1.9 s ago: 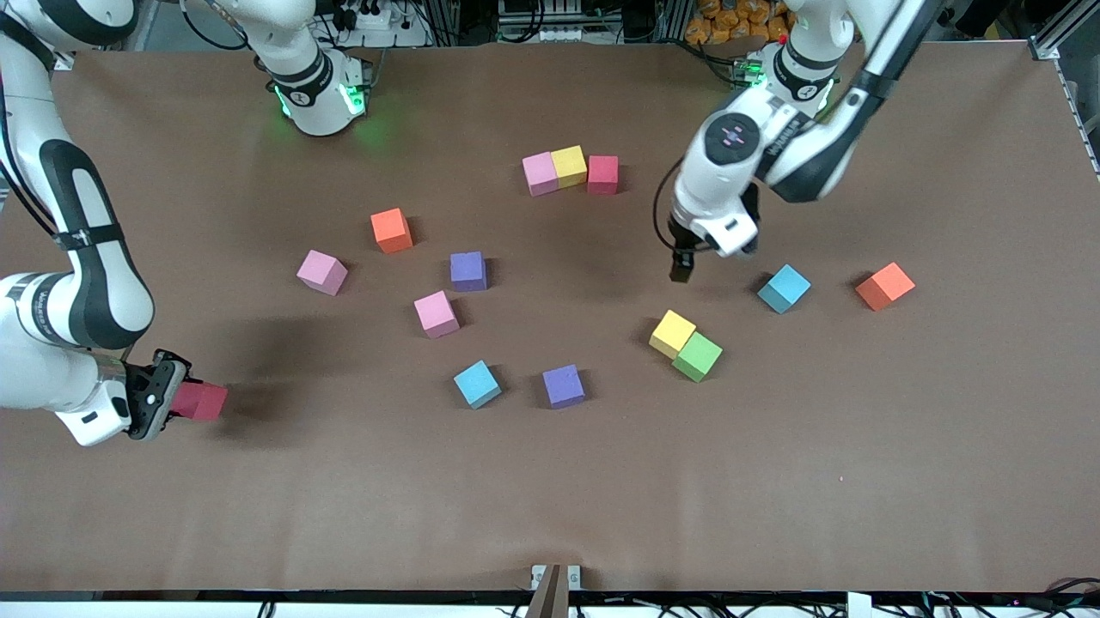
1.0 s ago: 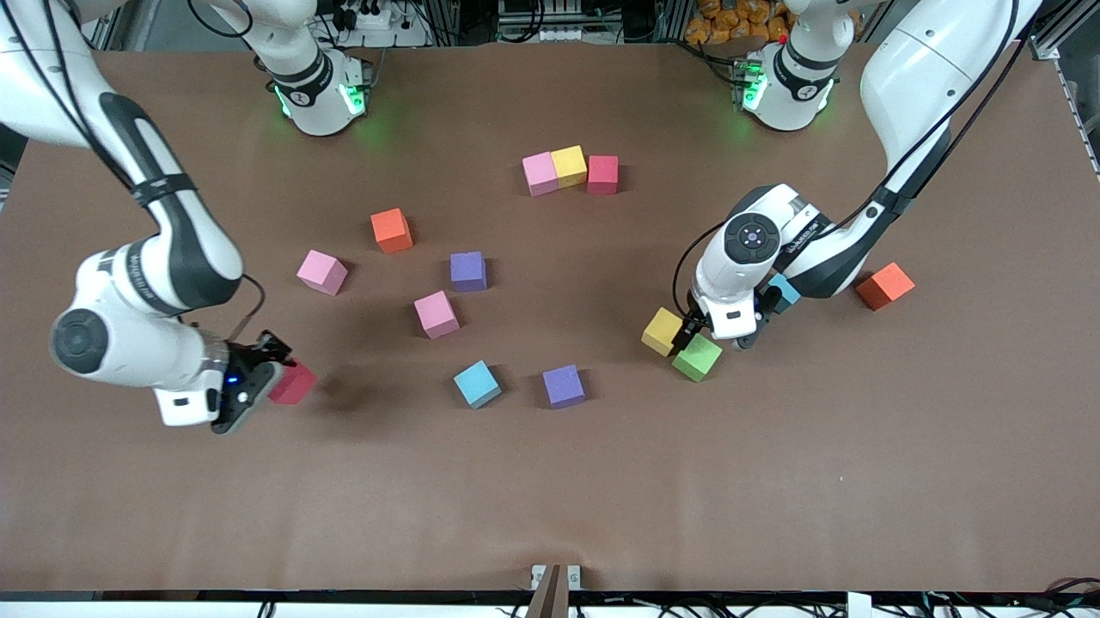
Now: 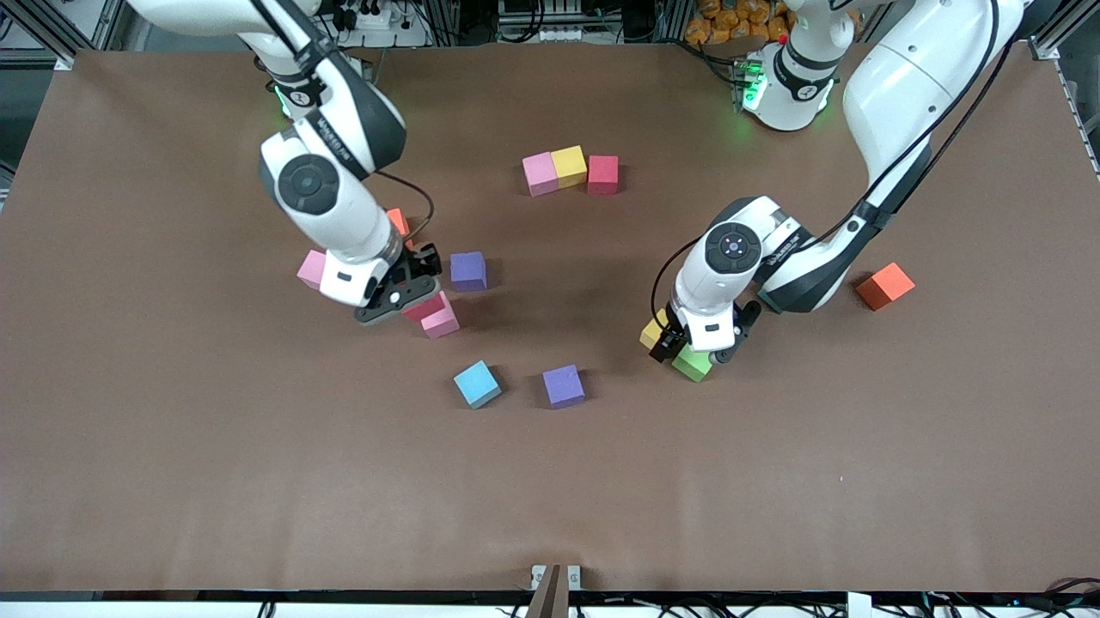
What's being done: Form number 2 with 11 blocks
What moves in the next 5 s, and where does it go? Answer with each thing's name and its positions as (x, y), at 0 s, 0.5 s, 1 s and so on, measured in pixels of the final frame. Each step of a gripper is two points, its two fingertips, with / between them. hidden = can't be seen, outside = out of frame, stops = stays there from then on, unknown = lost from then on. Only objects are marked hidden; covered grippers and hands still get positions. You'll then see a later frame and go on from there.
red block: (421, 302) (462, 279) (518, 244) (565, 228) (583, 221) (590, 214) (596, 210) stops
yellow block: (662, 333) (662, 333) (669, 338) (686, 344) stops
green block: (694, 357) (694, 357) (700, 360) (712, 367) stops
robot's left gripper: (661, 353)/(685, 318) (659, 360)/(683, 324) (664, 357)/(678, 335) (694, 370)/(705, 345) (693, 363)/(706, 341) stops
robot's right gripper: (399, 300)/(428, 286) (440, 274)/(470, 265) (505, 233)/(533, 228) (554, 218)/(581, 218) (574, 213)/(601, 215) (577, 207)/(604, 209) (587, 202)/(614, 204) stops

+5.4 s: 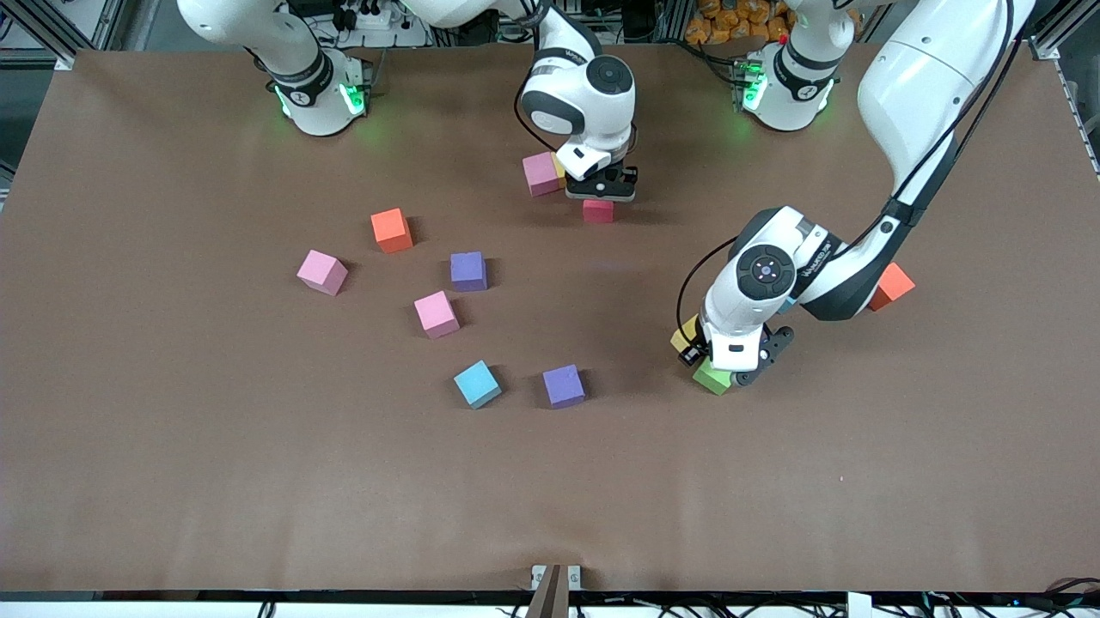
yellow block: (693, 338) (693, 338) (693, 338) (693, 338) (692, 338) (680, 330) (632, 297) hidden hidden hidden hidden
robot's left gripper: (692, 358)/(709, 340) (692, 358)/(709, 340) (692, 358)/(709, 340) (692, 358)/(709, 340) (691, 358)/(709, 340) (678, 352)/(698, 336) (617, 314)/(641, 304) (588, 267)/(613, 263) (581, 235)/(606, 234) (585, 233)/(609, 233) (587, 228)/(611, 228)
robot's right gripper: (586, 197)/(612, 199) (587, 194)/(613, 195) (588, 189)/(613, 190) (583, 187)/(617, 189) (581, 187)/(622, 189) (571, 184)/(615, 187) (503, 214)/(556, 214) (373, 264)/(430, 260) (287, 294)/(342, 281) (290, 300)/(341, 282) (265, 288)/(310, 263)

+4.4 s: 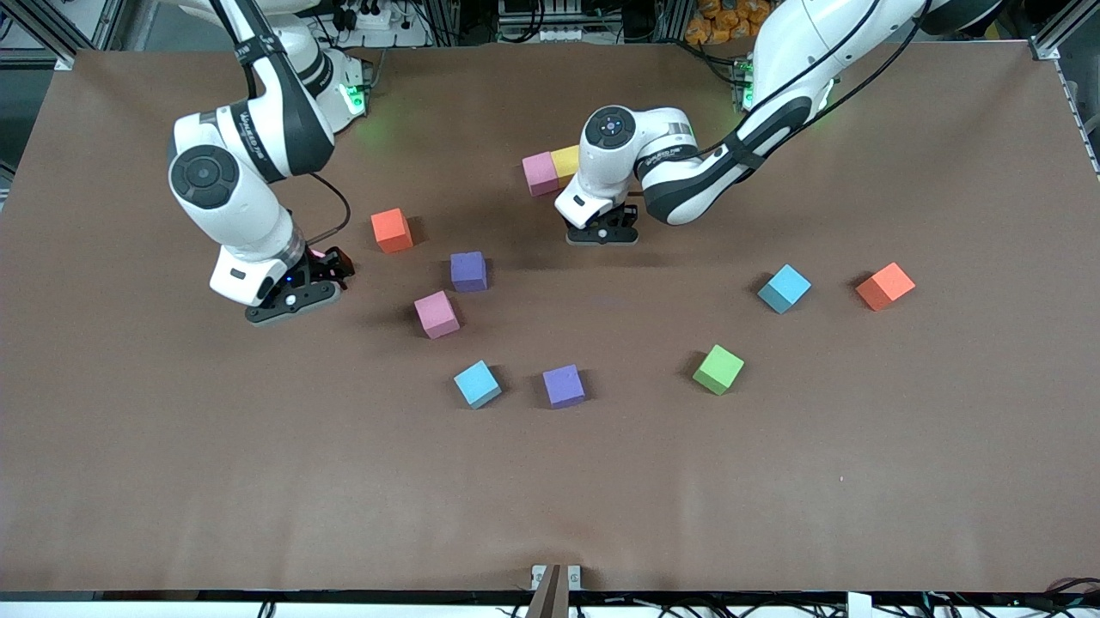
pink block: (321, 271) (321, 271) (321, 271) (321, 271) (322, 272) (323, 273) (323, 275) (337, 270) (353, 265) (378, 258) (463, 235)
robot's left gripper: (584, 233)/(609, 234) (587, 228)/(611, 229) (584, 228)/(609, 229) (576, 225)/(615, 227) (573, 240)/(616, 238) (636, 324)/(678, 305) (718, 379)/(743, 342) (726, 389)/(745, 348) (716, 393)/(732, 353) (713, 391)/(730, 351) (722, 385)/(731, 358)
robot's right gripper: (289, 303)/(340, 285) (265, 290)/(311, 266) (277, 284)/(312, 252) (281, 281)/(312, 246) (293, 290)/(319, 253) (302, 290)/(325, 252) (313, 288)/(331, 258) (311, 279)/(324, 257) (311, 272)/(327, 250) (360, 266)/(376, 244) (445, 242)/(456, 218)

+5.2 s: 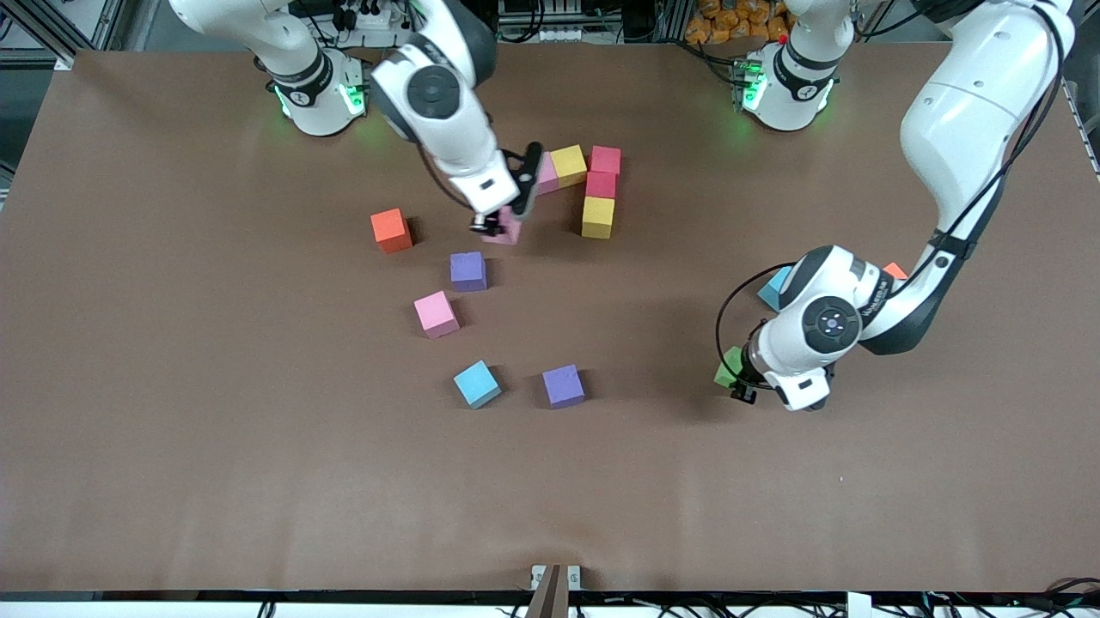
green block: (736, 369) (746, 371) (744, 371) (744, 371) (745, 371) (746, 372) (747, 372) (743, 368) (739, 365) (729, 358) (697, 339)
pink block: (500, 225) (543, 223) (554, 225) (558, 221) (562, 218) stops
robot's left gripper: (735, 387)/(743, 359) (748, 390)/(753, 360) (746, 389)/(751, 360) (747, 389)/(751, 360) (747, 389)/(751, 360) (747, 389)/(751, 360) (751, 389)/(754, 359) (748, 387)/(751, 357) (745, 382)/(748, 353) (734, 376)/(737, 346) (705, 358)/(706, 327)
robot's right gripper: (497, 231)/(505, 207) (544, 228)/(547, 205) (554, 230)/(557, 208) (562, 223)/(565, 201) (564, 226)/(566, 203) (566, 226)/(569, 204) (567, 227)/(572, 195) (570, 232)/(575, 199) (572, 233)/(579, 199) (562, 230)/(570, 195) (474, 283)/(489, 246)

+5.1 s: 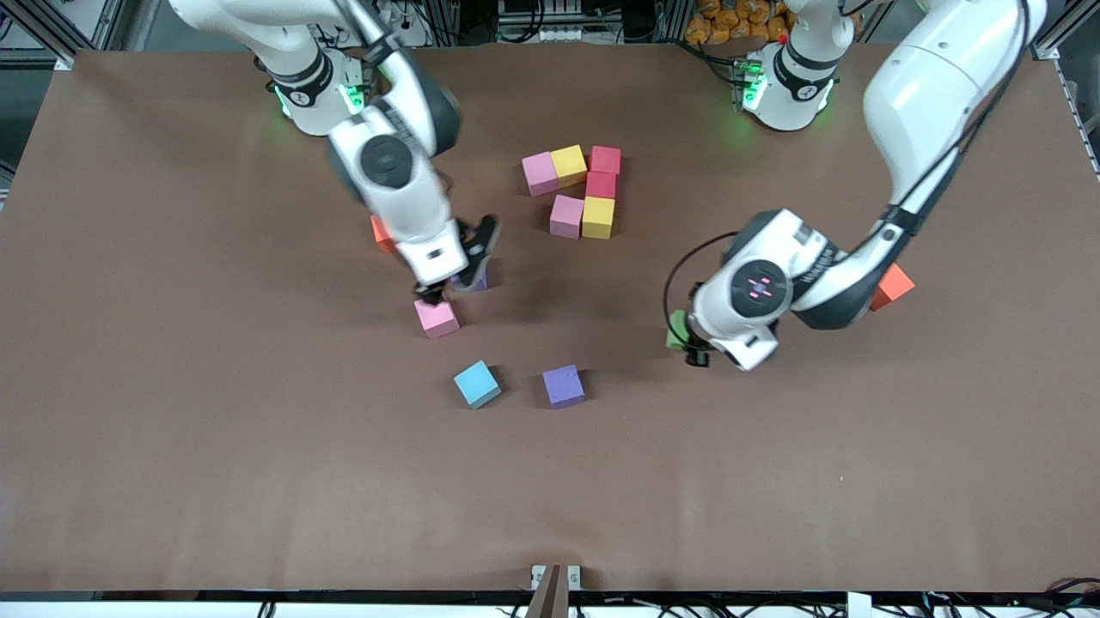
green block: (684, 331) (608, 282) (562, 228) (551, 224) (540, 220) (528, 211) (524, 213) (525, 224) (526, 225) (526, 218) hidden
robot's left gripper: (688, 348)/(689, 319) (611, 295)/(612, 266) (564, 239)/(565, 210) (547, 235)/(547, 207) (546, 239)/(545, 212) (517, 216)/(526, 192) (511, 223)/(530, 203) (505, 227)/(531, 217) (512, 228)/(539, 221) (510, 217)/(537, 211) (517, 210)/(543, 204)
robot's right gripper: (441, 301)/(458, 262) (331, 348)/(352, 302) (284, 331)/(308, 290) (321, 334)/(347, 296) (353, 329)/(382, 294) (366, 317)/(401, 288) (381, 314)/(418, 287) (388, 315)/(427, 292) (397, 322)/(437, 302) (413, 321)/(453, 303) (416, 323)/(454, 306)

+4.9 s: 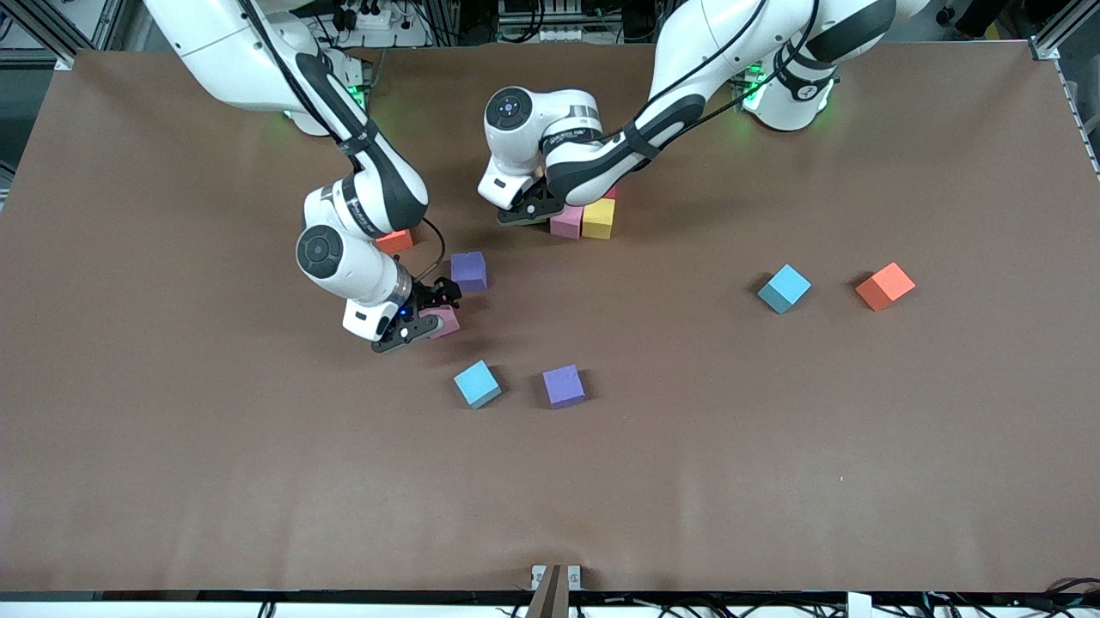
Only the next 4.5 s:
green block: hidden hidden hidden hidden (525, 197) (526, 200) (527, 216) stops
robot's left gripper: (516, 210)/(542, 205) (522, 206)/(548, 200) (521, 196)/(546, 192) (519, 191)/(545, 186) (511, 205)/(534, 193) (513, 210)/(529, 191) (516, 226)/(526, 203) (524, 241)/(531, 217) stops

